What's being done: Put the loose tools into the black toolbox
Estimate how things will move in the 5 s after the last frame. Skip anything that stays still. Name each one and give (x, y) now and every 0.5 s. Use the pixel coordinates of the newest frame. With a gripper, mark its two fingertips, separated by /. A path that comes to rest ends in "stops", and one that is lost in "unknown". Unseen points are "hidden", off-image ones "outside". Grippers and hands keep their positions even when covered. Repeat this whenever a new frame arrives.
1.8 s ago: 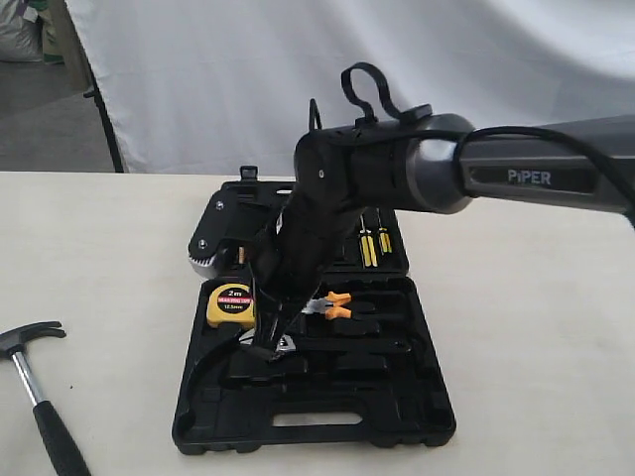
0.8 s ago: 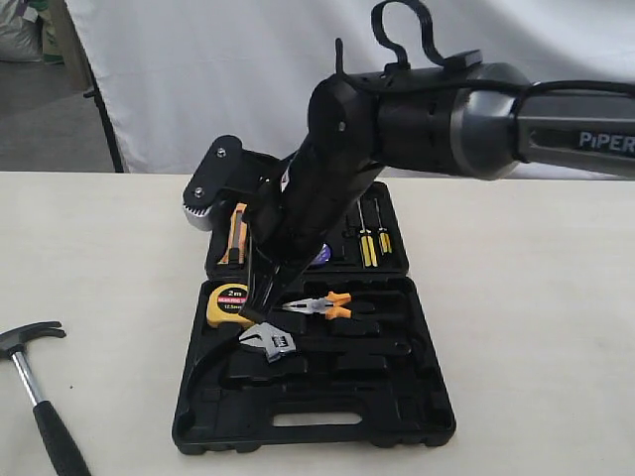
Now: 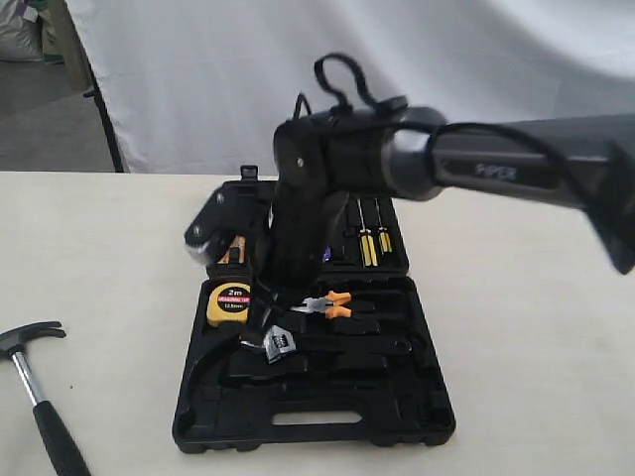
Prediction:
claw hammer with black handle: (42, 402) (42, 402) (42, 402) (42, 402) (42, 402) (42, 402) (47, 405) (60, 415) (93, 442) (110, 451) (121, 454)
robot's right gripper: (270, 307)/(270, 307) (278, 360)/(278, 360) (280, 352)/(280, 352) (262, 306)/(262, 306) (257, 335)/(257, 335) (85, 420)/(126, 371) outside/(79, 431) outside/(102, 447) outside outside/(225, 473) outside/(152, 412)

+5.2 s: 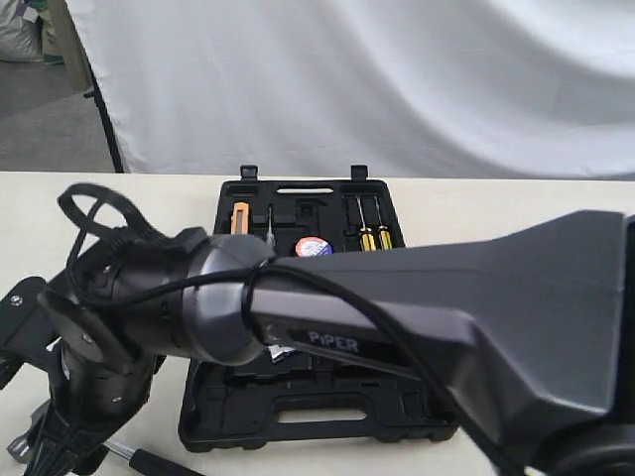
claw hammer with black handle: (121, 452) (121, 452) (196, 357) (252, 367) (308, 376) (312, 381) (312, 380) (306, 373) (308, 383) stops
robot's right gripper: (71, 457)/(115, 388) (80, 452)/(91, 435) (126, 351)/(139, 333) (269, 346)/(273, 330) (264, 388)/(265, 372) (254, 393)/(254, 377) (250, 413)/(254, 363) (259, 268)/(260, 266) (314, 394)/(314, 393) (308, 283)/(308, 283) (412, 239)/(413, 238)

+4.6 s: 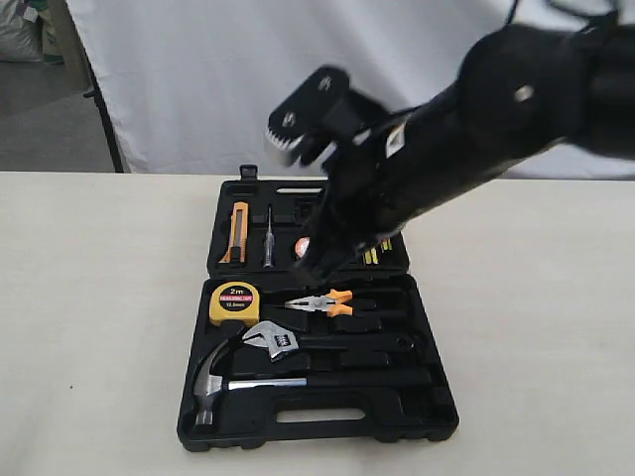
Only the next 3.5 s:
robot's right gripper: (313, 229)/(313, 229) (438, 281)/(439, 280) (519, 419)/(520, 418) (566, 405)/(566, 405) outside outside stops

